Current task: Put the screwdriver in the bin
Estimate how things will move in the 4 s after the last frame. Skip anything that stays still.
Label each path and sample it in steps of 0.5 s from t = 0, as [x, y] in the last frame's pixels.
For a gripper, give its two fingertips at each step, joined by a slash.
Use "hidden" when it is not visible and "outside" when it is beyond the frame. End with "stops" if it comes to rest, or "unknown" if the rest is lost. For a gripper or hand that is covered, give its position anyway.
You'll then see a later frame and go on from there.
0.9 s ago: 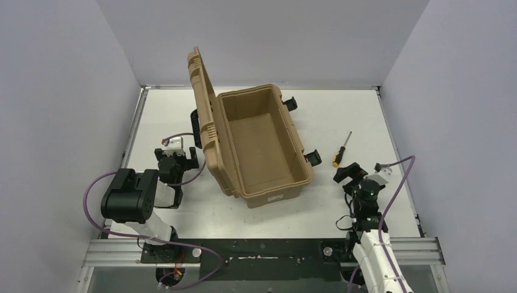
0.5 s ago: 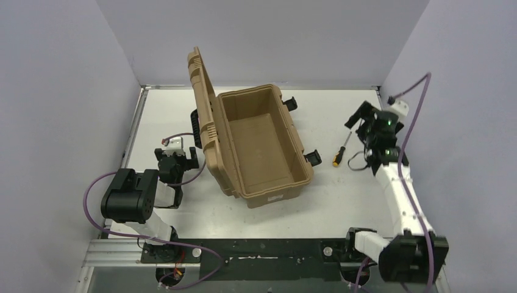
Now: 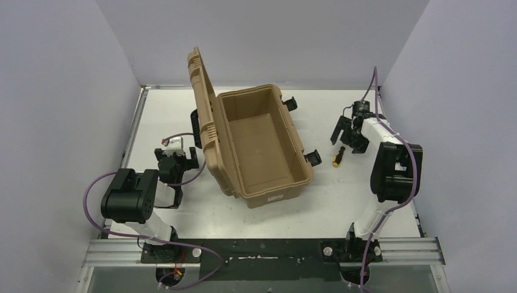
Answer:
screwdriver with yellow and black handle: [343, 150] [352, 129] [360, 108] [302, 127] [266, 147] stops
right gripper: [333, 142]/[357, 151] [344, 127]/[361, 132] [354, 111]/[363, 113] [298, 132]/[307, 132] [264, 154]/[272, 152] [258, 152]/[273, 149] [259, 130]/[295, 128] [299, 115]/[341, 119] [327, 149]/[364, 155]

